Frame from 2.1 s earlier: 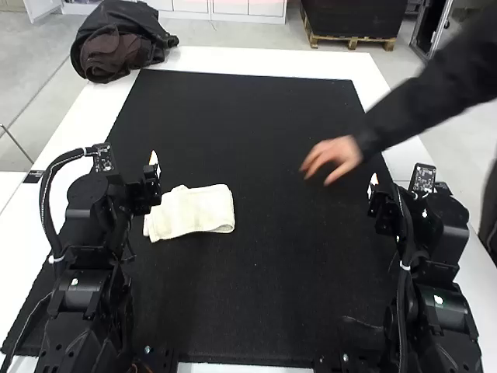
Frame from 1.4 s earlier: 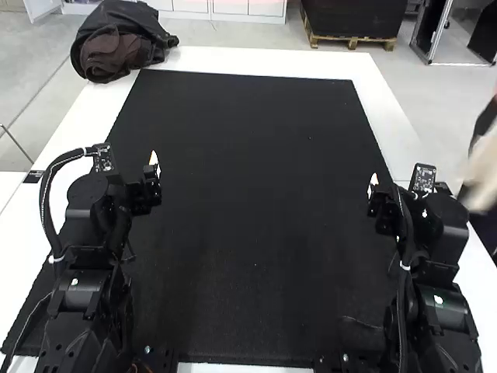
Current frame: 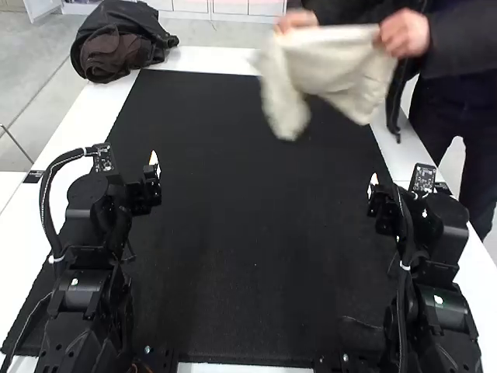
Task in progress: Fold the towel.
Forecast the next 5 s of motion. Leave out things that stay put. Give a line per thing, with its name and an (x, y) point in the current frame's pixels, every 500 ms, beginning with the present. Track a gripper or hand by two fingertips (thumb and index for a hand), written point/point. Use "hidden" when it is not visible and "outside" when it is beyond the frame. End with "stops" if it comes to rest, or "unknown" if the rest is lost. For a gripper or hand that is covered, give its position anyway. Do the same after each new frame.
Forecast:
cream towel: (326, 72) (293, 171) (275, 207) (265, 201) stops
hand on the left: (284, 33)/(280, 29) (252, 131)/(247, 135) (269, 157)/(264, 160) (320, 133)/(314, 131) (471, 158)/(464, 169) outside outside outside outside outside outside
hand on the right: (379, 30)/(377, 41) (335, 108)/(333, 118) (342, 138)/(341, 147) (383, 135)/(383, 145) outside outside outside outside outside outside outside
robot's left gripper: (116, 165)/(153, 155) (116, 165)/(153, 155) (116, 165)/(153, 155) (116, 165)/(153, 155) (116, 165)/(153, 155) (116, 165)/(153, 155) (116, 165)/(153, 155) (108, 139)/(150, 138) (98, 104)/(146, 111) (122, 41)/(161, 45) (151, 129)/(181, 130)
robot's right gripper: (377, 175)/(416, 179) (365, 175)/(403, 176) (365, 175)/(403, 176) (365, 175)/(403, 175) (365, 175)/(403, 175) (365, 175)/(403, 176) (365, 175)/(403, 176) (369, 162)/(410, 152) (382, 135)/(430, 122) (375, 51)/(414, 48) (352, 133)/(382, 136)

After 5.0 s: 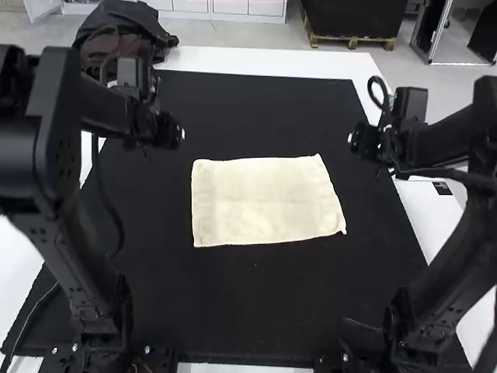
robot's left gripper: (151, 129)/(181, 130) (168, 169)/(195, 167) (180, 170)/(207, 169) (181, 173)/(207, 173) (181, 173)/(207, 173) (181, 174)/(207, 175) (191, 175)/(192, 175) (192, 173)/(192, 173) (192, 167)/(192, 167) (192, 155)/(192, 155) (192, 154)/(192, 154)
robot's right gripper: (352, 133)/(382, 136) (329, 146)/(356, 144) (320, 149)/(345, 146) (316, 158)/(341, 155) (314, 160)/(337, 158) (313, 163)/(336, 160) (322, 162)/(324, 162) (322, 162)/(322, 162) (327, 146)/(327, 146) (333, 145)/(333, 145) (339, 148)/(339, 148)

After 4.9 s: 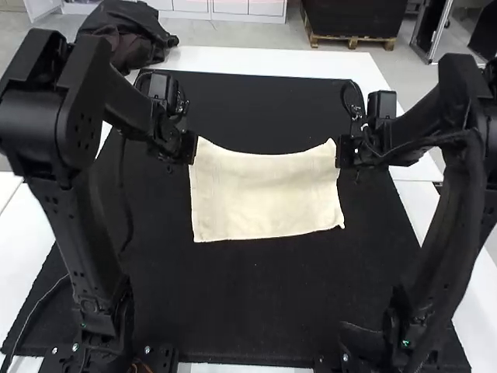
cream towel: (264, 193) (264, 197) (265, 202) (265, 207) (263, 214) stops
robot's left gripper: (191, 153)/(191, 153) (193, 165)/(193, 165) (190, 173)/(190, 173) (187, 185)/(187, 185) (184, 194)/(184, 194) (185, 206)/(186, 207) (173, 204)/(200, 214) (170, 197)/(200, 206) (165, 191)/(195, 199) (166, 186)/(195, 194) (166, 182)/(196, 190)
robot's right gripper: (337, 147)/(337, 147) (346, 161)/(346, 161) (347, 171)/(347, 171) (347, 176)/(347, 176) (345, 199)/(345, 199) (345, 206)/(346, 206) (341, 203)/(360, 204) (340, 202)/(366, 203) (333, 203)/(358, 203) (326, 198)/(350, 197) (332, 198)/(332, 198)

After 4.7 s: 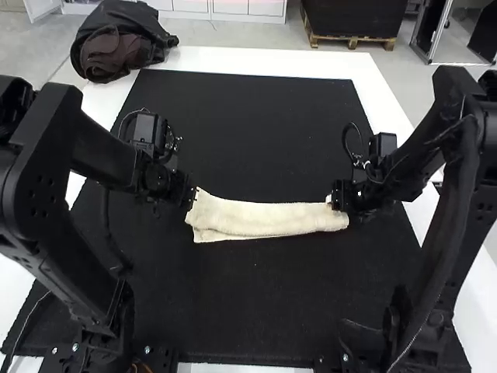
cream towel: (264, 218) (267, 216) (270, 214) (267, 213) (256, 211) (246, 212) (237, 212) (232, 213) (230, 215) (229, 219) (229, 220)
robot's left gripper: (166, 183)/(196, 190) (162, 182)/(193, 189) (155, 177)/(186, 181) (155, 178)/(186, 182) (156, 181)/(186, 184) (156, 182)/(186, 185) (156, 180)/(187, 183) (152, 179)/(183, 181) (135, 178)/(167, 176) stops
robot's right gripper: (328, 198)/(349, 197) (333, 198)/(333, 198) (345, 183)/(345, 183) (317, 164)/(317, 164) (284, 159)/(284, 159) (254, 163)/(254, 163) (228, 172)/(228, 172) (213, 176)/(213, 176) (194, 153)/(212, 154) (225, 140)/(225, 140) (229, 184)/(229, 184)

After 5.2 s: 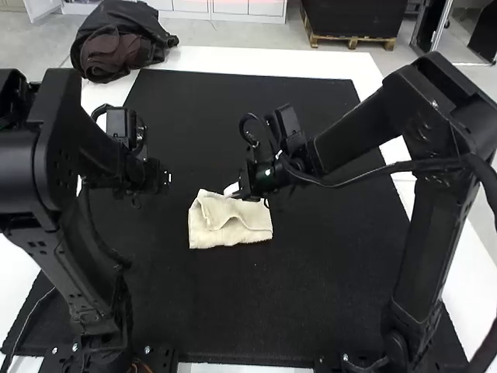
robot's left gripper: (135, 177)/(167, 175) (135, 178)/(167, 175) (136, 178)/(168, 175) (135, 176)/(167, 174) (135, 165)/(167, 163) (128, 114)/(162, 113) (135, 50)/(174, 54) (131, 41)/(172, 45) (119, 31)/(163, 35) (92, 34)/(143, 40) (82, 34)/(139, 48)
robot's right gripper: (226, 189)/(226, 188) (220, 203)/(220, 203) (209, 216)/(209, 216) (203, 220)/(203, 220) (200, 215)/(200, 215) (222, 114)/(222, 114) (291, 13)/(291, 13) (341, 26)/(341, 26) (382, 34)/(382, 34) (427, 31)/(430, 28) (459, 32)/outside

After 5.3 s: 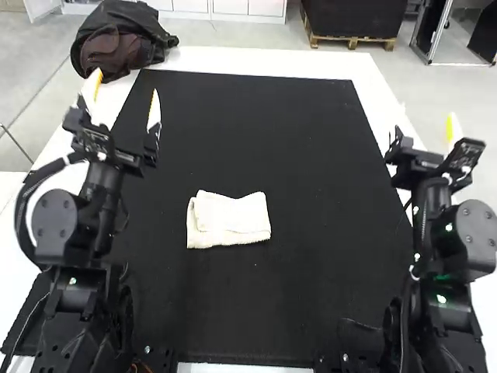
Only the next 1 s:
robot's left gripper: (103, 78)/(154, 95) (125, 138)/(166, 149) (129, 154)/(168, 164)
robot's right gripper: (405, 107)/(453, 114) (382, 170)/(424, 175) (374, 175)/(415, 177)

